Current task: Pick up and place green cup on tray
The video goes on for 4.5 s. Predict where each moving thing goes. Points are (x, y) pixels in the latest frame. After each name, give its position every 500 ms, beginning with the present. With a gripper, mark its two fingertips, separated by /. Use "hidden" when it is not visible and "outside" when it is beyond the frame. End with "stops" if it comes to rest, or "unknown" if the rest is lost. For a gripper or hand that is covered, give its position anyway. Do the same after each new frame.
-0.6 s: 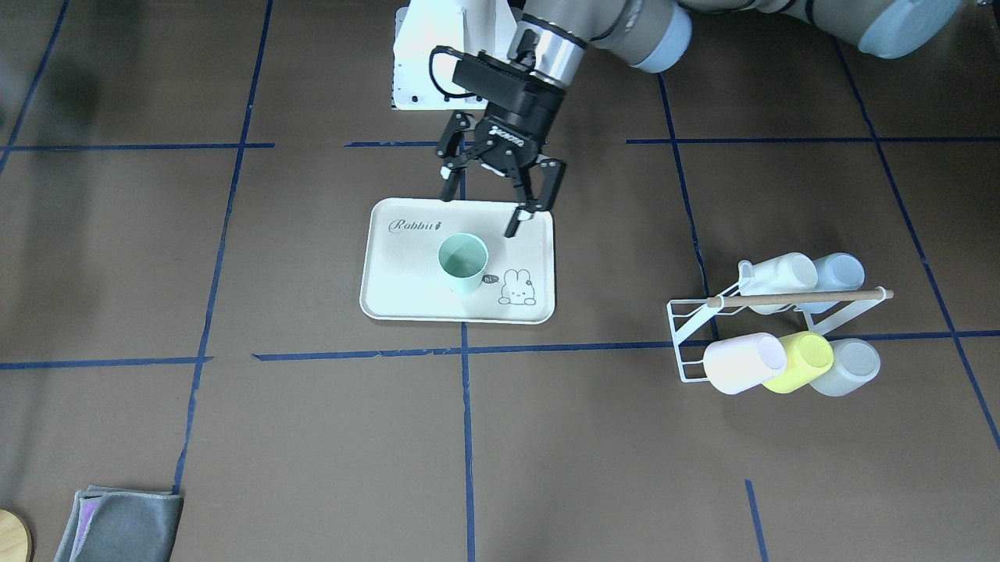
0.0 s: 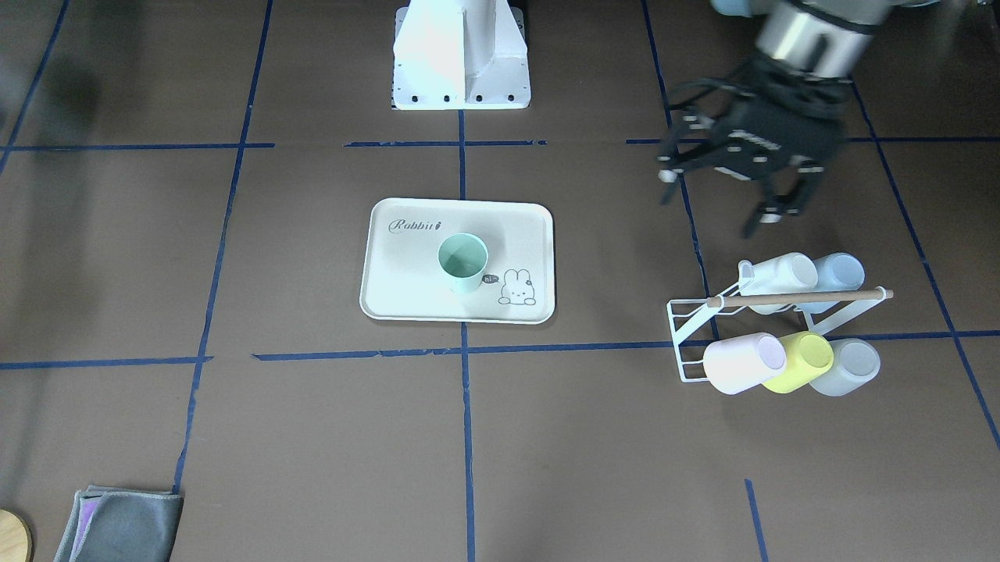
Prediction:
robot's left gripper: (739, 231)/(666, 200) (980, 213)/(905, 192) outside outside outside outside stops

